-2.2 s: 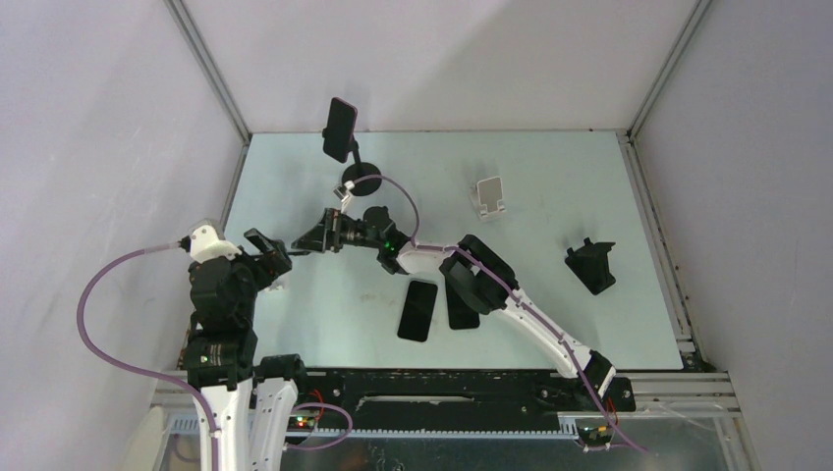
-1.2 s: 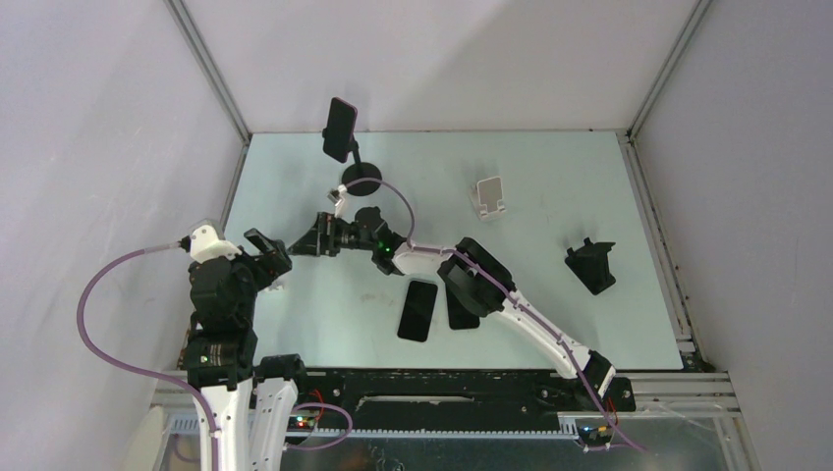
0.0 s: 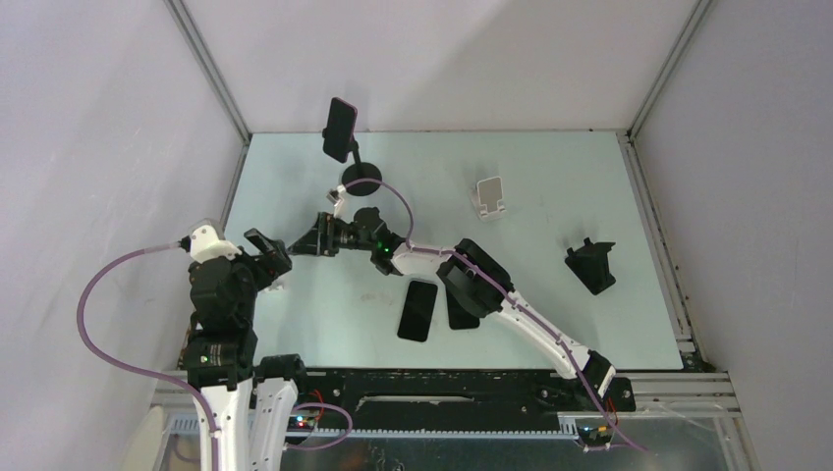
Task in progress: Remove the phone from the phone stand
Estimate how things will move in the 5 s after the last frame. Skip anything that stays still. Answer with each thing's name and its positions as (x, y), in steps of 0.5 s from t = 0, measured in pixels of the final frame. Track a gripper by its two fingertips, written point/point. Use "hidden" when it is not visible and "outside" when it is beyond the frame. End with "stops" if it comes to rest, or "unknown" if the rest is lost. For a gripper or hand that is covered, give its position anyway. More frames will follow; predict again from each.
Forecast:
black phone: (280, 255) (280, 254) (287, 246) (306, 228) (330, 232) (359, 242) (392, 251) (425, 249) (441, 252) (447, 283) (448, 295)
robot's left gripper: (244, 261)/(279, 241) (244, 261)/(279, 241) (244, 261)/(279, 241) (244, 261)/(279, 241) (258, 254)/(293, 239) (317, 232)/(354, 234) (337, 228)/(372, 239) (341, 224)/(375, 239) (364, 231)/(392, 258) (397, 256)/(413, 298) (427, 276)/(437, 321)
robot's right gripper: (289, 250)/(298, 250) (295, 248)/(303, 249) (306, 238)/(315, 241) (319, 220)/(327, 223) (347, 219)/(355, 220) (370, 233)/(383, 229) (402, 245)/(419, 236) (428, 241)/(447, 225) (443, 247)/(456, 220) (451, 285)/(454, 254) (459, 305)/(455, 269)

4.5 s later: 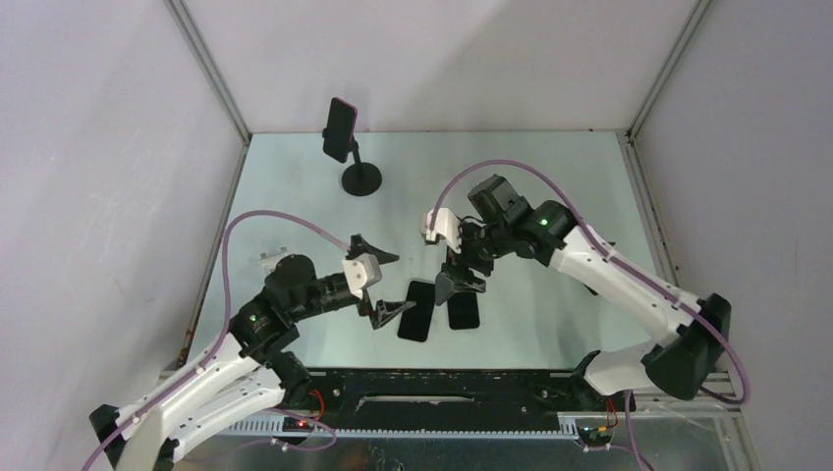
black phone: (448, 286) (448, 296) (448, 306) (448, 306) (445, 307) (442, 308) (442, 307) (441, 306) (436, 303) (393, 275) (380, 288)
robot's left gripper: (400, 258)/(415, 301) (429, 277)/(439, 322) (439, 275)/(449, 320) (447, 282)/(456, 327) (451, 281)/(460, 326) (451, 279)/(461, 321) (455, 285)/(462, 318) (453, 287)/(460, 320) (438, 280)/(452, 307) (377, 259)/(405, 263) (364, 284)/(392, 286)
robot's right gripper: (452, 287)/(454, 255) (460, 307)/(455, 270) (460, 314)/(455, 277) (460, 312)/(454, 275) (458, 315)/(452, 277) (456, 315)/(450, 278) (457, 313)/(452, 276) (455, 315)/(449, 268) (456, 297)/(457, 248) (456, 271)/(482, 236) (456, 270)/(489, 246)

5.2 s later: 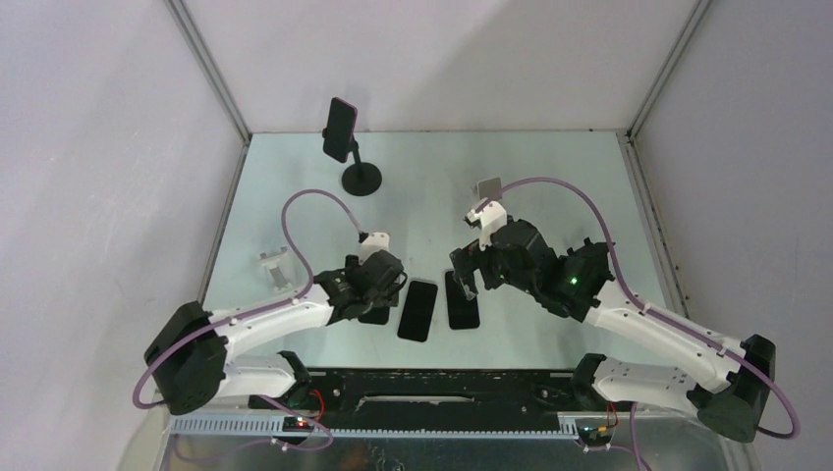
black phone: (377, 295) (382, 308) (395, 311) (407, 309) (408, 308) (409, 308) (406, 308) (406, 308) (407, 308) (403, 310) (397, 311)
black phone: (418, 310) (420, 310) (430, 312) (441, 312) stops
robot's left gripper: (365, 287)/(392, 289) (370, 301)/(396, 305) (389, 305)/(415, 311) (397, 304)/(424, 307) (400, 303)/(427, 302) (400, 302)/(427, 302) (396, 304)/(422, 304) (396, 304)/(422, 304) (392, 303)/(423, 303) (387, 305)/(420, 305) (374, 285)/(410, 287)
robot's right gripper: (455, 275)/(488, 252) (452, 279)/(484, 256) (452, 277)/(485, 256) (457, 274)/(491, 254) (459, 275)/(494, 255) (460, 276)/(494, 256) (459, 277)/(493, 257) (459, 277)/(493, 258) (459, 277)/(493, 258) (460, 276)/(495, 257) (472, 261)/(509, 248)

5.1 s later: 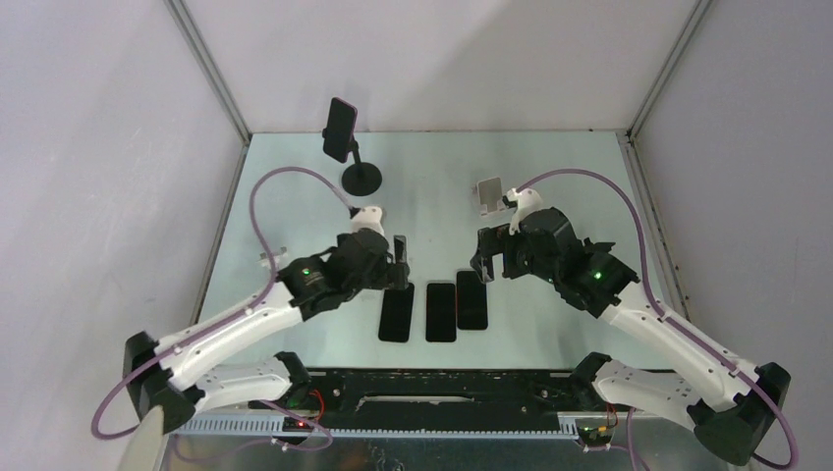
phone in pink case: (340, 129) (340, 129) (340, 129) (340, 129) (340, 129) (340, 129) (340, 129) (339, 129) (337, 128) (335, 130) (358, 139)
black round-base phone stand: (355, 164) (355, 164) (355, 164) (355, 164) (355, 164) (355, 164) (355, 164) (355, 164) (355, 164) (356, 165) (377, 177)
robot's left gripper: (370, 266)/(407, 269) (321, 191)/(360, 193) (309, 136)/(347, 152) (312, 106)/(345, 125) (317, 113)/(348, 130) (324, 114)/(353, 131) (327, 118)/(355, 134) (327, 111)/(355, 126) (330, 116)/(352, 127) (330, 116)/(351, 125) (355, 132)/(376, 144)
robot's right gripper: (472, 261)/(509, 249) (475, 265)/(511, 253) (478, 272)/(514, 259) (480, 279)/(516, 267) (481, 282)/(517, 270) (478, 286)/(514, 274) (477, 290)/(512, 277) stops

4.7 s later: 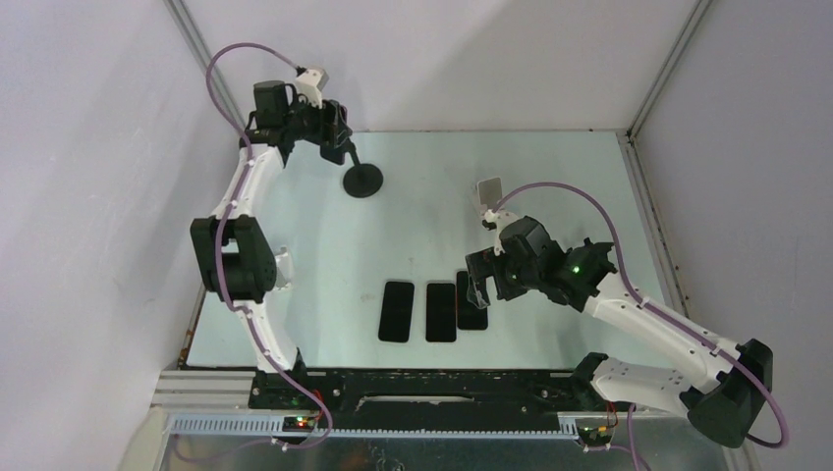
phone in pink case: (335, 133) (380, 146) (403, 173) (427, 218) (437, 259) (438, 277) (438, 278) (443, 275) (447, 272) stops
black round-base phone stand: (357, 167) (395, 187) (421, 214) (446, 259) (453, 301) (456, 321) (456, 319) (454, 314) stops
robot's left gripper: (330, 122)/(352, 130) (378, 133)/(397, 149) (416, 161)/(425, 189) (444, 214)/(437, 249) (454, 247)/(440, 283) (455, 273)/(432, 309) (456, 272)/(434, 308) (461, 266)/(441, 302) (465, 262)/(446, 298) stops
robot's right gripper: (469, 296)/(503, 282) (475, 290)/(509, 275) (469, 283)/(498, 259) (464, 291)/(479, 249) (458, 302)/(467, 259) (454, 318)/(459, 279) (441, 310)/(451, 275) (437, 301)/(447, 269) (433, 294)/(440, 274) stops

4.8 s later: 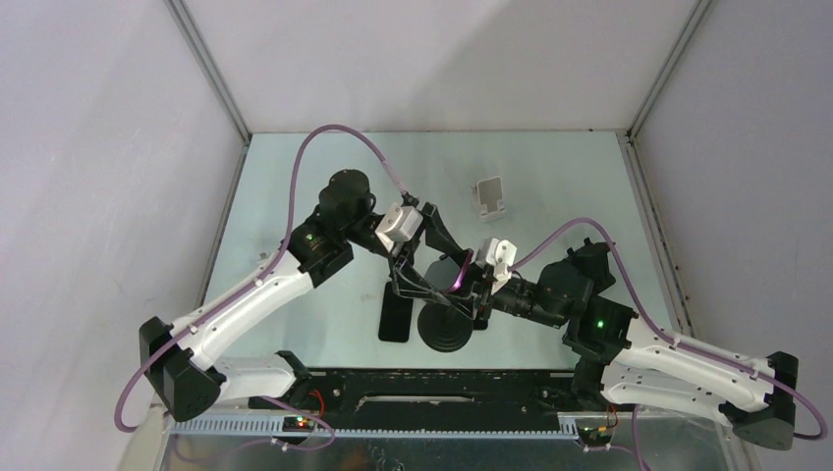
phone in pink case: (452, 273) (455, 278) (458, 283) (459, 284) (461, 284) (462, 283) (462, 282) (463, 280) (467, 274) (477, 273) (481, 278)
black round-base phone stand: (448, 311) (453, 315) (459, 320) (458, 319) (460, 319) (459, 319) (461, 319) (467, 317) (471, 311) (477, 303) (485, 303)
robot's left gripper: (469, 266)/(450, 302) (467, 267)/(452, 303) (468, 260)/(451, 305) (472, 264)/(455, 306) (473, 272)/(460, 308) (476, 269)/(462, 307) (475, 271)/(462, 306) (473, 269)/(464, 304) (479, 266)/(471, 301) (490, 265)/(485, 301) (493, 271)/(490, 308)
robot's right gripper: (434, 290)/(439, 277) (441, 295)/(446, 282) (445, 299)/(450, 286) (446, 298)/(451, 285) (447, 297)/(452, 284) (448, 295)/(453, 283) (449, 295)/(454, 283) (452, 294)/(457, 281) (457, 286)/(462, 275) (466, 281)/(470, 271) (473, 287)/(478, 277)

